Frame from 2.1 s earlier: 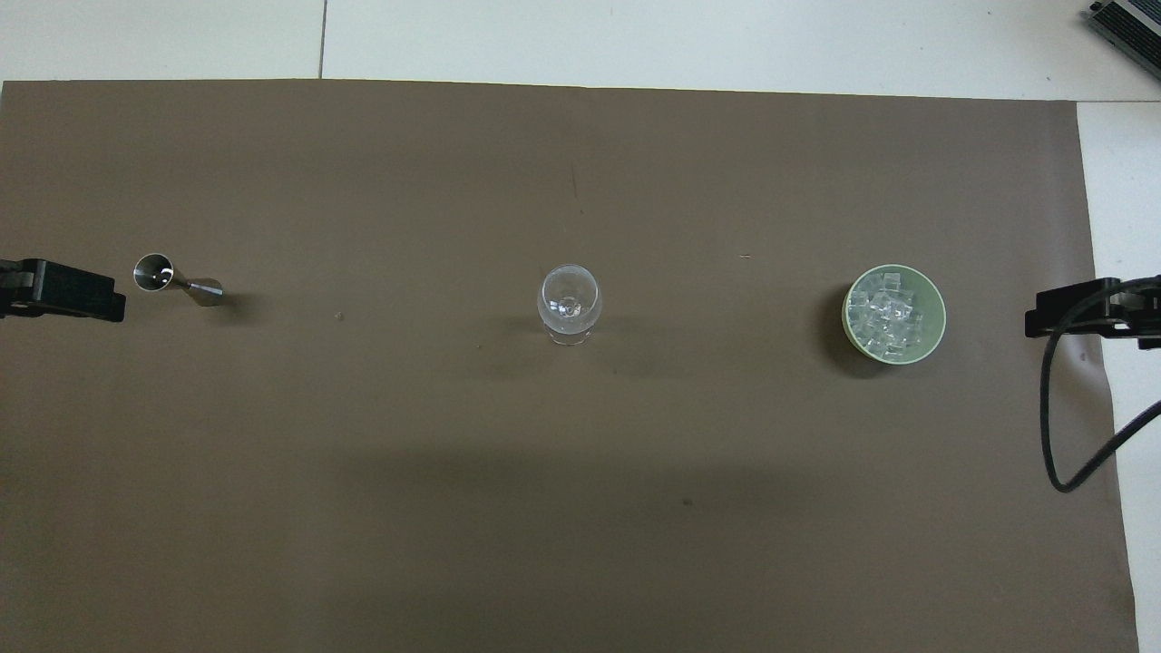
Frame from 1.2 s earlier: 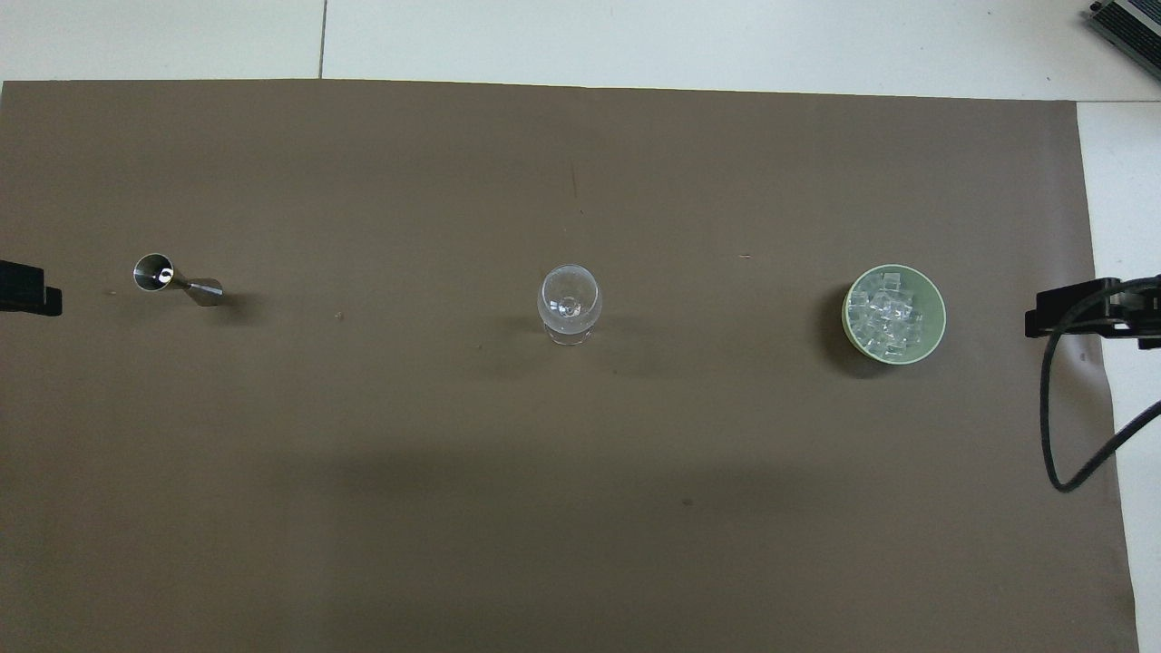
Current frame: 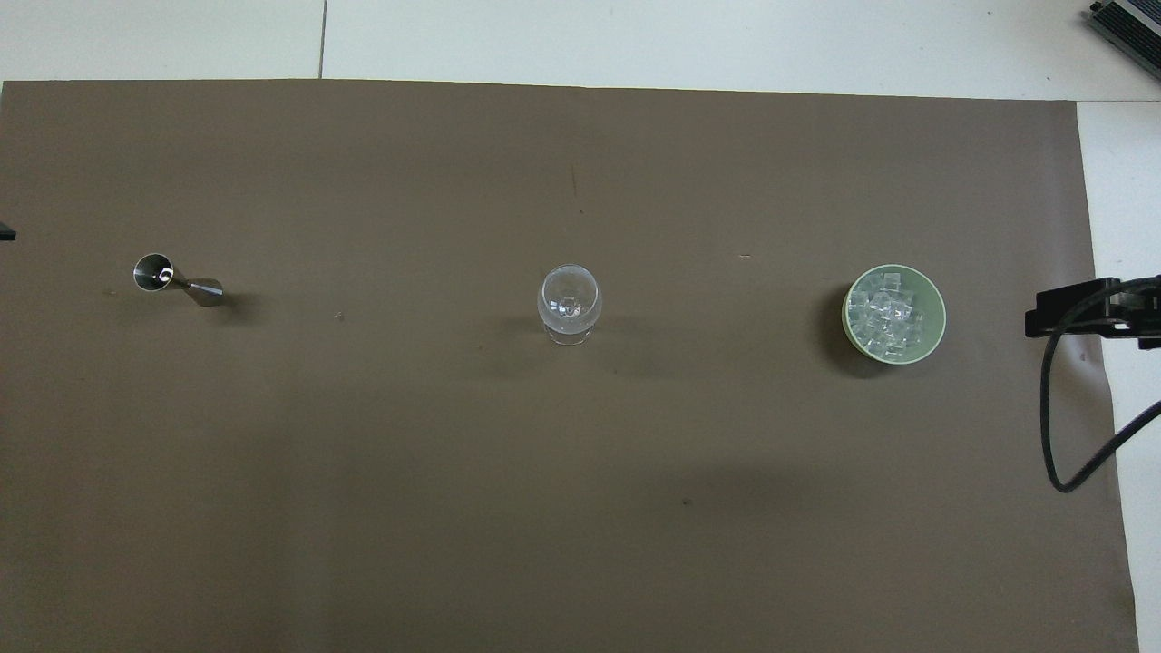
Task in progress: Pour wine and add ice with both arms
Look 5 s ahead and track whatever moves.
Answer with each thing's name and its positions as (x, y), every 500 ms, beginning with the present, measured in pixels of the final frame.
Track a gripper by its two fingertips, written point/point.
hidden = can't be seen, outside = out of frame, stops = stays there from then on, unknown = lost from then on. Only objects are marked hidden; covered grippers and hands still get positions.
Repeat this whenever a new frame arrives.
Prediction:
robot's left gripper: (17, 223)/(21, 320) (10, 222)/(51, 315) outside/(43, 305) outside/(45, 320) (19, 281)/(76, 335) (52, 297)/(106, 345) (81, 303)/(133, 346) (101, 298)/(153, 338) (112, 297)/(164, 336) (120, 292)/(172, 329) (125, 289)/(177, 327)

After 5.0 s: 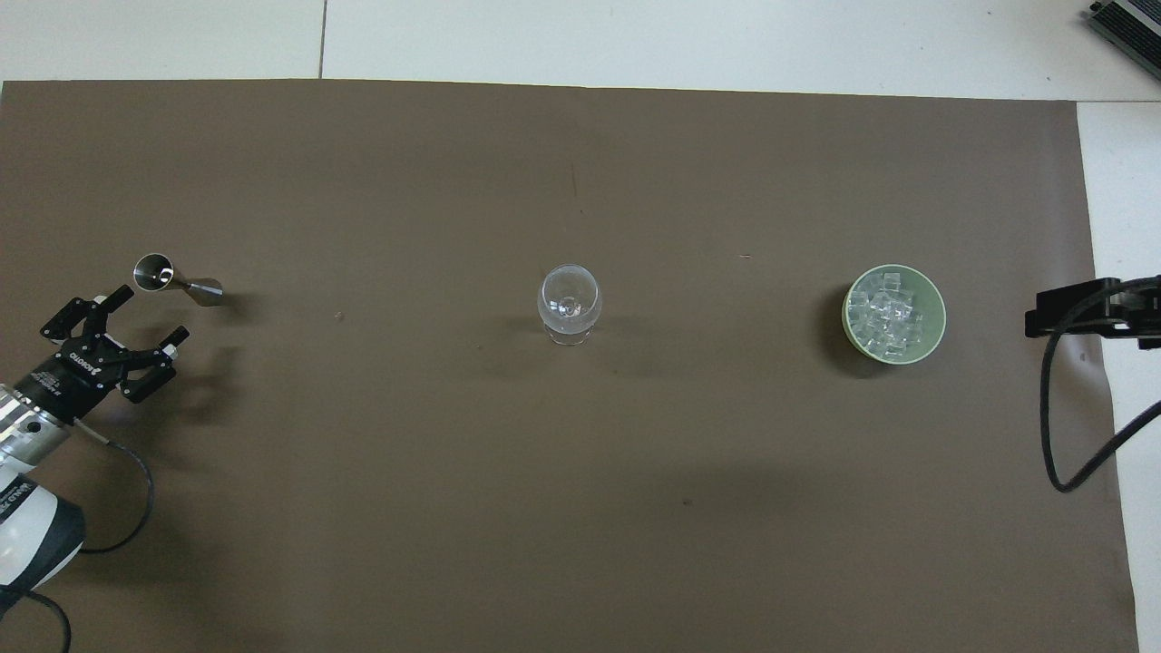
robot's left gripper: (126, 289)/(178, 327) (138, 283)/(190, 319) (144, 285)/(196, 320) (151, 278)/(204, 311) (158, 274)/(211, 306) (160, 275)/(213, 307) (162, 273)/(209, 299) (159, 268)/(203, 290) (164, 264)/(207, 286) stops

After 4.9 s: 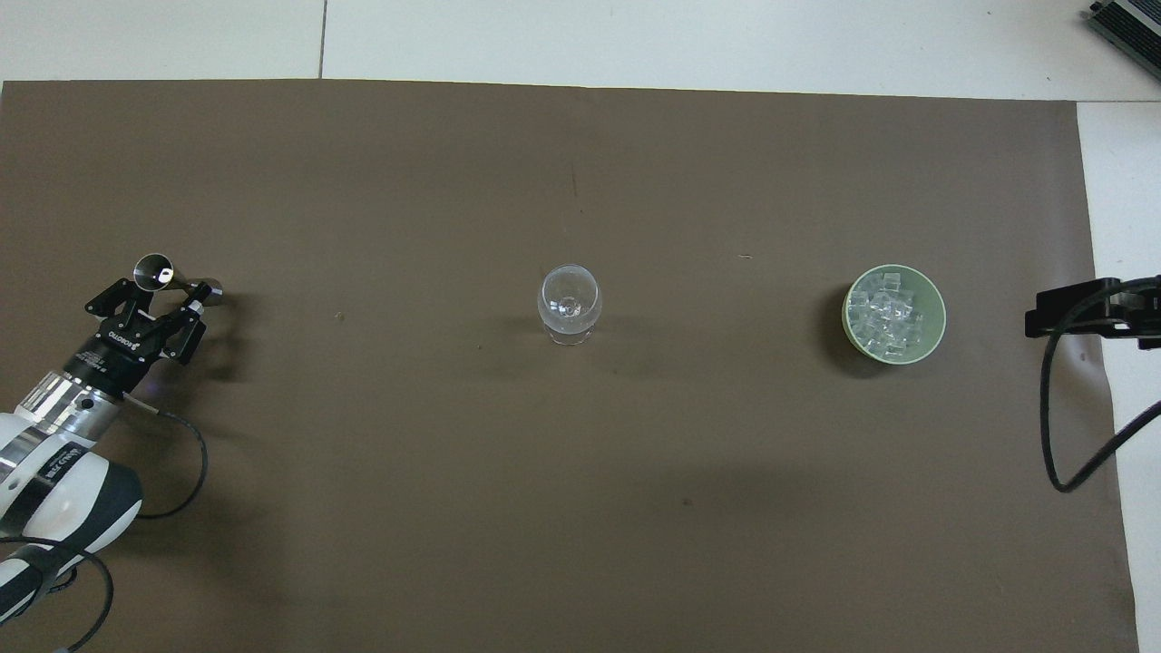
steel jigger: (180, 281) (180, 281) (180, 281) (180, 281) (180, 281) (180, 281) (178, 279) (178, 279) (179, 274) (191, 255) (223, 236)
robot's left gripper: (171, 264)/(203, 282) (172, 265)/(202, 280) (172, 265)/(201, 280) (175, 266)/(200, 279) (176, 267)/(198, 278) (178, 267)/(196, 277) (181, 269)/(194, 275) (182, 269)/(194, 275) (181, 266)/(193, 272) (192, 246)/(205, 254) (229, 222)/(243, 230)

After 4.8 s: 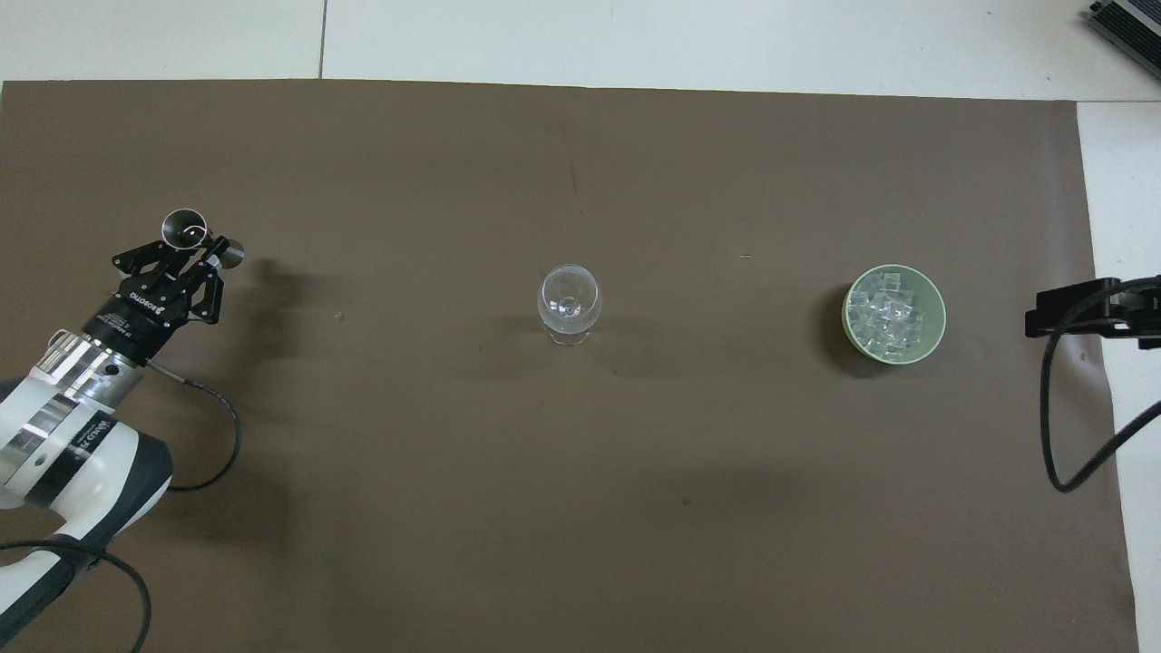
steel jigger: (205, 239) (260, 229) (318, 224) (389, 227) (435, 231) (457, 238) (485, 244) (504, 250) (516, 254) stops
robot's left gripper: (210, 227)/(224, 236) (280, 215)/(294, 224) (327, 210)/(340, 220) (384, 214)/(397, 226) (433, 215)/(445, 229) (461, 219)/(473, 233) (484, 230)/(495, 244) (497, 235)/(507, 249) (508, 236)/(516, 251) stops

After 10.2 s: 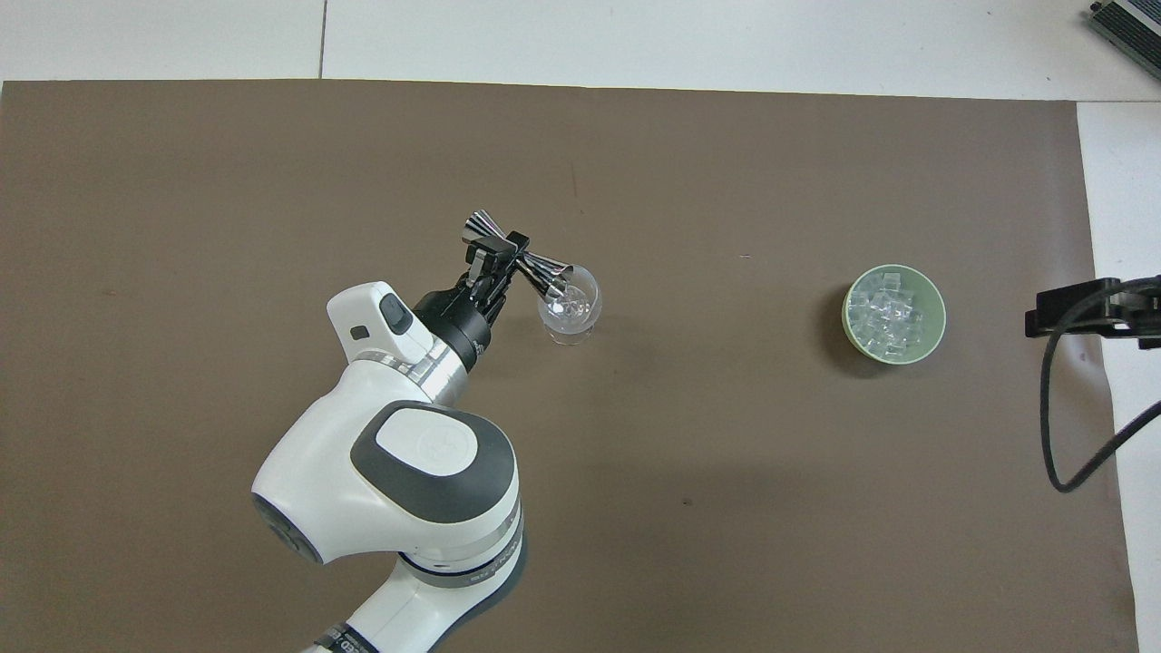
steel jigger: (517, 254) (519, 254) (525, 254) (529, 257) (533, 261) (532, 260) (487, 233) (392, 216) (257, 223) (175, 256) (160, 265)
robot's left gripper: (520, 232)/(517, 246) (522, 233)/(518, 246) (529, 235)/(524, 247) (536, 238)/(530, 250) (541, 242)/(533, 253) (539, 240)/(531, 251) (487, 213)/(484, 227) (367, 173)/(373, 189) (244, 205)/(258, 219) (167, 246)/(186, 256) (130, 273)/(148, 281)

